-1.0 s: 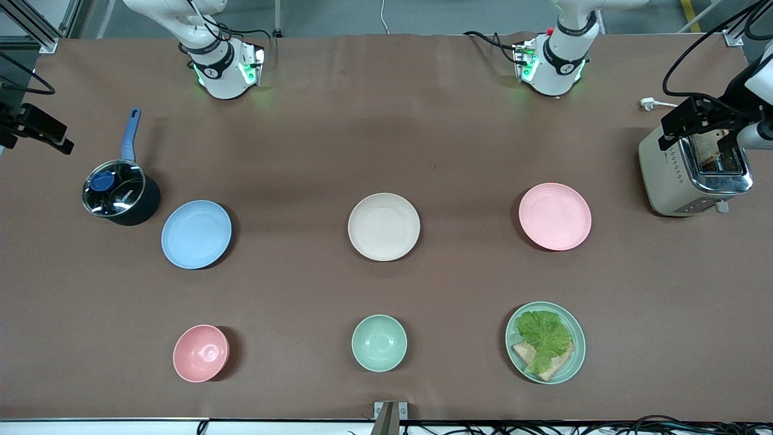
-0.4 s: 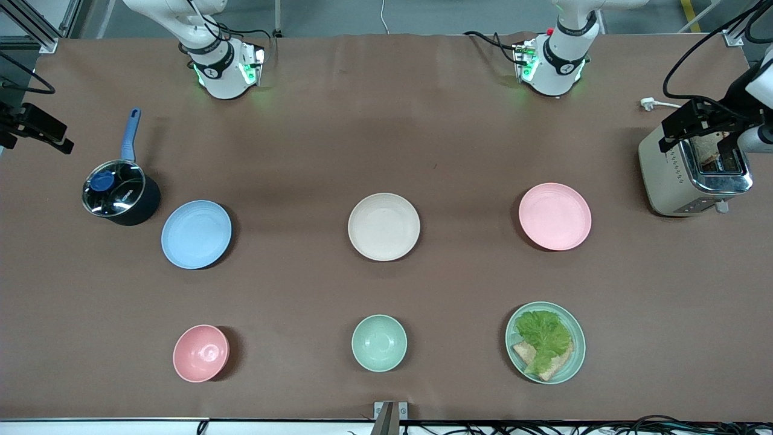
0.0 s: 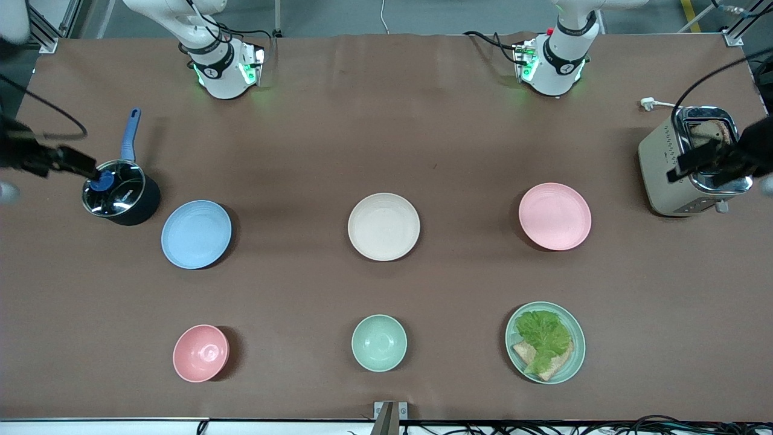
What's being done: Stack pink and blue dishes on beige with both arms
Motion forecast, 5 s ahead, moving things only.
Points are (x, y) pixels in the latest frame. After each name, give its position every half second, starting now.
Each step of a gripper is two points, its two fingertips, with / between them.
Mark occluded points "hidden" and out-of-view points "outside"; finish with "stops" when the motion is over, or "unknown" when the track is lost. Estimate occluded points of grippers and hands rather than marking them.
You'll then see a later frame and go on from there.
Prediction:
pink plate: (554, 216) (554, 216) (554, 216) (553, 216) (546, 215) (510, 213) (420, 201) (377, 224) (380, 224) stops
blue plate: (196, 234) (196, 234) (196, 234) (196, 234) (195, 234) (189, 233) (166, 230) (229, 226) (270, 221) (311, 217) (352, 213)
robot's left gripper: (670, 177)/(711, 180) (615, 225)/(649, 233) (586, 231)/(612, 237) (573, 224)/(585, 226) (581, 221)/(583, 221) (547, 218)/(549, 219) (450, 209)/(452, 209) (406, 225)/(407, 225) (414, 226)/(416, 226) (407, 228)/(426, 231) (503, 216)/(542, 218)
robot's right gripper: (49, 172)/(97, 176) (107, 226)/(141, 227) (141, 236)/(165, 234) (157, 234)/(172, 233) (166, 231)/(175, 231) (160, 229)/(161, 229) (127, 226)/(129, 226) (188, 217)/(190, 218) (237, 216)/(239, 216) (269, 209)/(270, 209) (317, 201)/(319, 201)

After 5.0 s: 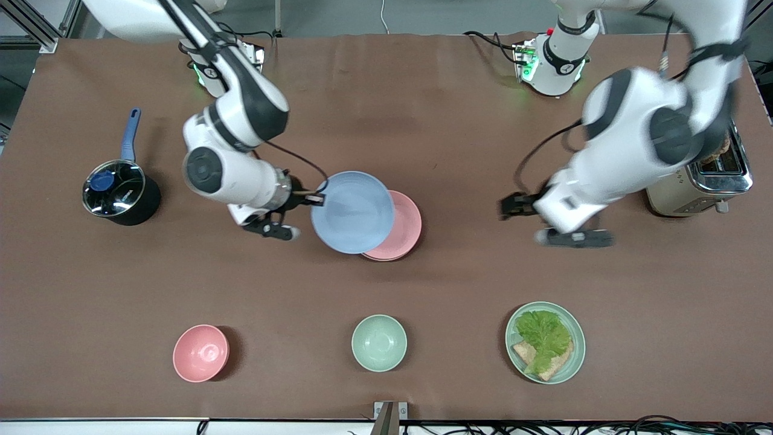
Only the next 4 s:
blue plate: (353, 213) (386, 214) (388, 215) (384, 221) stops
robot's left gripper: (506, 215)/(545, 218) (610, 189)/(657, 188) (651, 142)/(705, 143) (672, 141)/(727, 140) stops
robot's right gripper: (318, 201)/(320, 201) (354, 203)/(355, 204) (356, 204)/(358, 205) (344, 206)/(360, 209) (262, 209)/(297, 216) (84, 184)/(126, 199) (16, 150)/(66, 161) stops

